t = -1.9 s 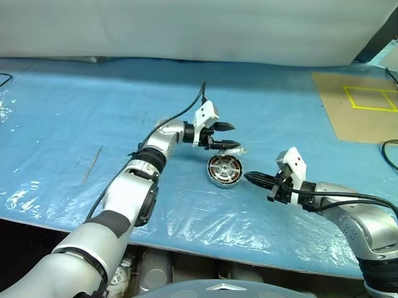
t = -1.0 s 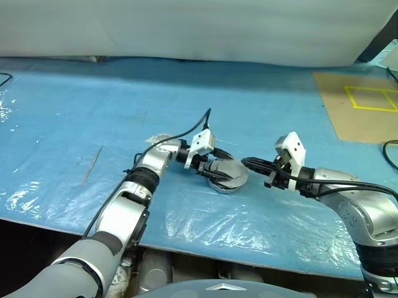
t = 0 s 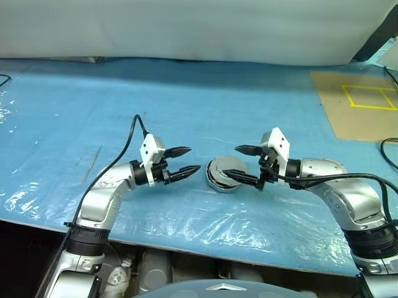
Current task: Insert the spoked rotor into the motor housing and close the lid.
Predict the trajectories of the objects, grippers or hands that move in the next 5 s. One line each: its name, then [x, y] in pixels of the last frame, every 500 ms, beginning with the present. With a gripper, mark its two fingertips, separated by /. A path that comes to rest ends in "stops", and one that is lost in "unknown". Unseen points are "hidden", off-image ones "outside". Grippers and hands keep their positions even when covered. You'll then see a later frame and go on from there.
round silver lid: [228, 170] [227, 171] [226, 171] [222, 169] [219, 167] stops
round metal motor housing: [225, 176] [224, 175] [223, 175] [221, 173] stops
left gripper: [192, 149]/[201, 166] [191, 149]/[200, 166] [188, 149]/[199, 165] [188, 149]/[199, 165] [188, 149]/[199, 165] [189, 150]/[200, 165] [191, 150]/[202, 165] [193, 150]/[204, 166] [199, 158]/[206, 171] [202, 161]/[206, 168] [205, 163]/[206, 165]
right gripper: [234, 148]/[222, 171] [229, 153]/[220, 175] [224, 158]/[217, 178] [220, 156]/[213, 176] [217, 154]/[209, 173] [215, 153]/[207, 172] [215, 154]/[207, 173] stops

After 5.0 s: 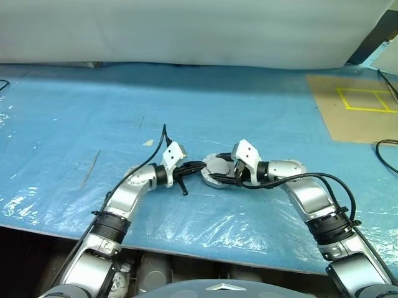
round silver lid: [218, 168] [219, 167] [219, 166] [219, 163] stops
round metal motor housing: [218, 172] [219, 172] [219, 170] [219, 167] stops
left gripper: [205, 163]/[206, 165] [206, 162]/[207, 165] [206, 159]/[207, 161] [203, 159]/[205, 161] [199, 154]/[201, 156] [192, 151]/[194, 153] [192, 151]/[193, 153] [193, 152]/[194, 154] [201, 157]/[202, 160] [211, 159]/[212, 161] [205, 155]/[206, 157]
right gripper: [216, 156]/[209, 174] [220, 152]/[209, 173] [220, 149]/[208, 172] [215, 142]/[204, 165] [218, 146]/[208, 169] [217, 149]/[209, 168] stops

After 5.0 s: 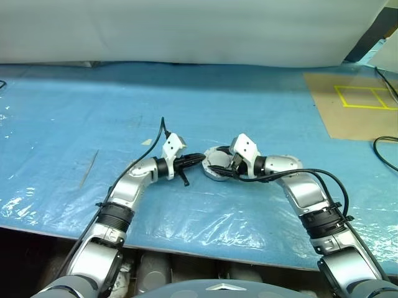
round silver lid: [220, 161] [220, 161] [221, 161] [221, 162] [221, 162] [220, 162] [220, 162] [219, 160] [217, 159] [210, 157] [197, 125]
round metal motor housing: [220, 165] [220, 165] [221, 165] [221, 166] [221, 166] [220, 165] [220, 165] [219, 163] [217, 162] [210, 160] [197, 129]
left gripper: [205, 155]/[206, 157] [206, 156]/[207, 158] [208, 157]/[209, 159] [208, 158]/[209, 160] [208, 159]/[209, 161] [206, 160]/[207, 162] [206, 160]/[207, 162] [205, 159]/[207, 161] [204, 158]/[205, 160] [192, 134]/[193, 136] [170, 135]/[172, 137]
right gripper: [216, 149]/[208, 166] [218, 148]/[208, 167] [219, 148]/[207, 167] [241, 151]/[228, 159] [234, 160]/[231, 159] [230, 164]/[228, 160] [229, 165]/[228, 160] [229, 161]/[228, 155] [227, 159]/[226, 153] [221, 157]/[220, 152] [210, 126]/[209, 120]

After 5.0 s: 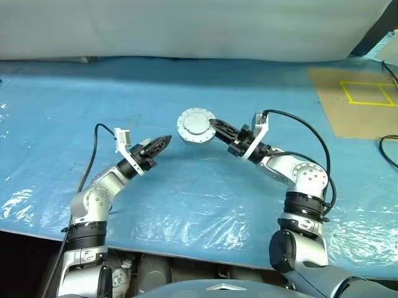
round silver lid: [197, 125] [190, 121] [189, 123] [189, 127] [192, 129] [190, 125] [135, 108] [123, 128] [119, 129] [116, 130] [111, 132]
round metal motor housing: [197, 129] [190, 125] [189, 126] [189, 129] [192, 130] [190, 127] [136, 110] [124, 131] [120, 132] [117, 134] [113, 136]
left gripper: [170, 135]/[172, 137] [169, 131]/[172, 139] [185, 124]/[185, 132] [193, 120]/[192, 127] [195, 121]/[193, 128] [192, 117]/[190, 125] [136, 100]/[136, 108] [126, 120]/[127, 127] [97, 120]/[98, 127] [100, 109]/[105, 119] [181, 122]/[198, 138]
right gripper: [210, 126]/[209, 120] [205, 122]/[203, 115] [203, 124]/[201, 118] [201, 126]/[200, 120] [201, 125]/[199, 119] [201, 129]/[198, 120] [216, 129]/[214, 126] [225, 125]/[223, 122] [220, 130]/[218, 126] [219, 131]/[215, 131] [222, 125]/[209, 138]

